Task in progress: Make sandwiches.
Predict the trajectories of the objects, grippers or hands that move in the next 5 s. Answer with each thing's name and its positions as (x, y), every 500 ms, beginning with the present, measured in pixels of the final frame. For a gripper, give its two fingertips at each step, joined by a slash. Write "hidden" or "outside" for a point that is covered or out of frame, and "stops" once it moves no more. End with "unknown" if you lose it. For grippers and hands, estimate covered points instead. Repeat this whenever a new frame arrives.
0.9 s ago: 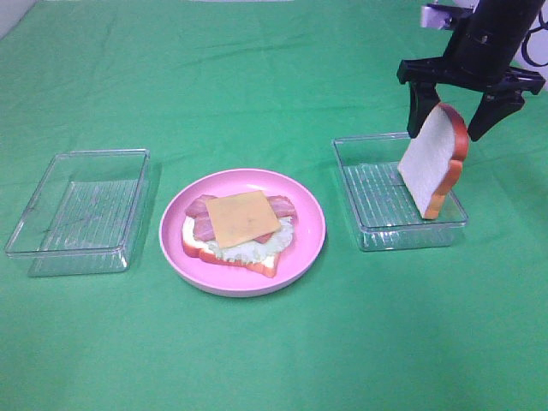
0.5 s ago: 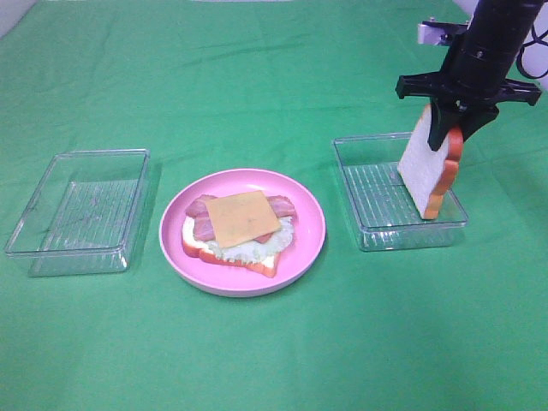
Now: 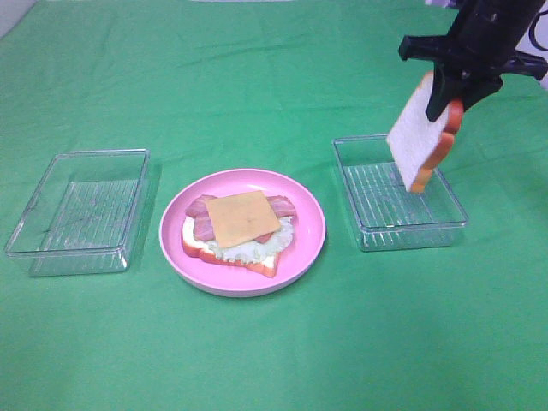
white bread slice: (425, 132) (337, 155) (249, 178) (218, 204) (228, 216) stops
black robot gripper: (432, 121)/(456, 114) (347, 144)/(370, 142) (262, 166)/(284, 170) (229, 190)/(254, 199) (249, 202)/(293, 215) (339, 161)/(394, 156) (470, 207)/(485, 215) outside outside outside outside

